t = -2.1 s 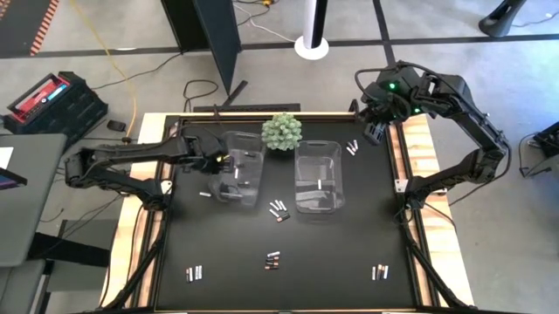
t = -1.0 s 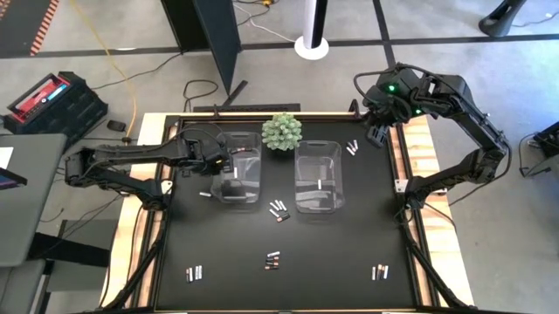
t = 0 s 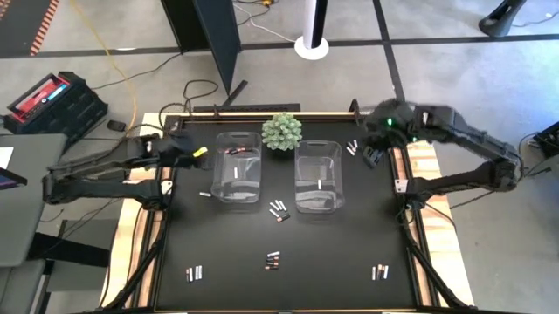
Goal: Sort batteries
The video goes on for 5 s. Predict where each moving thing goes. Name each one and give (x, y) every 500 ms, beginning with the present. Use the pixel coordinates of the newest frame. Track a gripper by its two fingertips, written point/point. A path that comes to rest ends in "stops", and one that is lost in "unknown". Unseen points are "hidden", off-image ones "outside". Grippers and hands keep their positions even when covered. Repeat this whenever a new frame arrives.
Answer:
left gripper: (207, 149)/(206, 165) (201, 176)/(196, 187) (205, 188)/(199, 194) (205, 185)/(200, 193) (206, 181)/(202, 192) (209, 182)/(206, 192) (211, 183)/(207, 193) (211, 186)/(206, 196) (211, 186)/(206, 196) (212, 182)/(207, 193) (211, 182)/(206, 192)
right gripper: (362, 149)/(369, 157) (355, 178)/(362, 188) (351, 181)/(358, 190) stops

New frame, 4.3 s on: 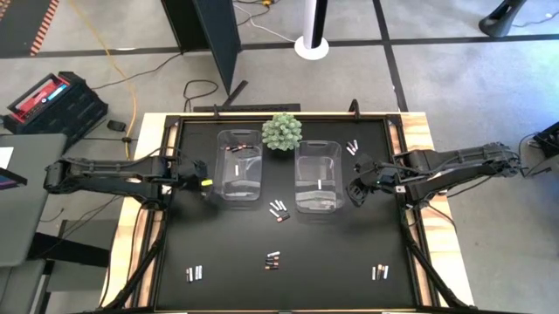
clear plastic bin: (238, 165) (238, 165) (239, 166) (239, 168) (239, 169) (239, 169) (239, 165) (237, 152) (237, 146) stops
silver battery: (205, 194) (205, 194) (204, 196) (201, 201) (197, 205) (197, 205) (197, 205) (197, 205) (197, 205) hidden hidden
white battery: (237, 170) (237, 170) (237, 171) (237, 173) (237, 174) hidden hidden hidden hidden (235, 152) (235, 152)
black and copper battery: (248, 147) (248, 147) (248, 149) (247, 152) (246, 153) (246, 153) (246, 152) hidden (244, 136) (244, 130) (244, 129)
black and copper battery: (235, 149) (235, 149) (235, 152) (236, 158) (236, 161) (236, 161) (236, 160) hidden (235, 142) (235, 138) (233, 134)
left gripper: (212, 182)/(208, 194) (211, 182)/(207, 193) (211, 179)/(207, 190) (213, 173)/(209, 184) (213, 161)/(214, 173) (239, 186)/(235, 198) (258, 197)/(251, 209) (259, 182)/(254, 194) (248, 180)/(242, 192) (219, 195)/(211, 208) (214, 199)/(204, 211)

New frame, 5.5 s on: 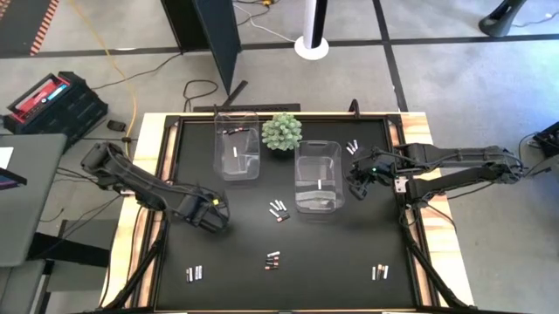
left gripper: (215, 201)/(204, 213) (210, 197)/(200, 211) (200, 200)/(194, 210) (197, 202)/(194, 208) (198, 203)/(195, 208) (232, 212)/(230, 216) (259, 207)/(257, 211) (283, 162)/(281, 167) (311, 159)/(308, 163) (323, 172)/(318, 176) (322, 177)/(315, 181)

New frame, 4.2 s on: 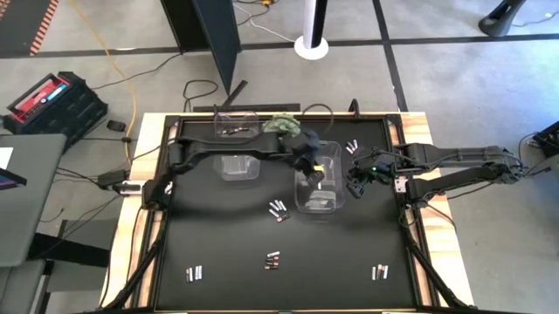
left gripper: (323, 168)/(320, 173) (322, 174)/(317, 178) (321, 180)/(314, 183) (319, 177)/(310, 181) (291, 156)/(283, 164) (250, 154)/(241, 164) (236, 154)/(226, 162) (242, 166)/(230, 170) (250, 177)/(237, 179) (253, 181)/(242, 182) (249, 191)/(244, 191)

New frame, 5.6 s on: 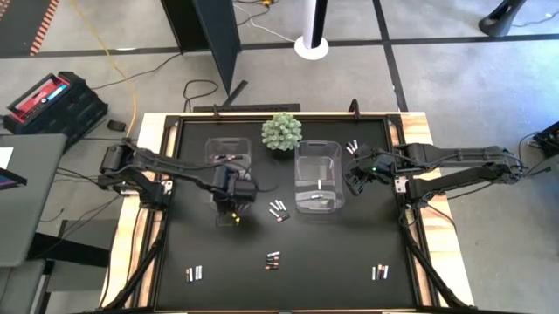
left gripper: (238, 219)/(233, 219) (237, 222)/(232, 222) (234, 215)/(228, 217) (230, 202)/(222, 207) (218, 187)/(210, 196) (205, 177)/(199, 187) (208, 180)/(202, 188) (211, 183)/(205, 189) stops
right gripper: (347, 175)/(354, 185) (347, 175)/(354, 185) (347, 175)/(354, 185) (347, 175)/(354, 185) (347, 168)/(354, 178) (348, 156)/(355, 163) (350, 150)/(358, 155) (352, 144)/(360, 146) (353, 145)/(362, 146) (354, 147)/(362, 147) (356, 149)/(362, 149)

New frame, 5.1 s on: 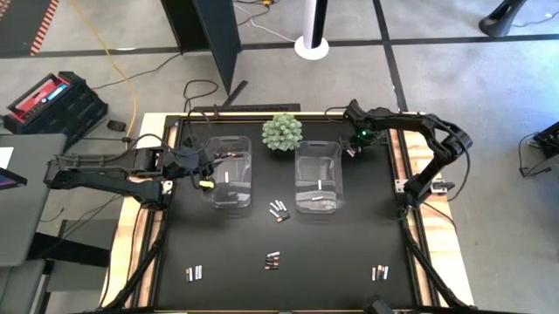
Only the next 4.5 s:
right gripper: (356, 149)/(362, 149) (357, 149)/(362, 149) (361, 145)/(366, 146) (359, 146)/(363, 148) (338, 156)/(343, 157) (321, 170)/(326, 171) (315, 181)/(320, 182) (313, 186)/(319, 187) (314, 180)/(322, 182) (315, 176)/(324, 179)

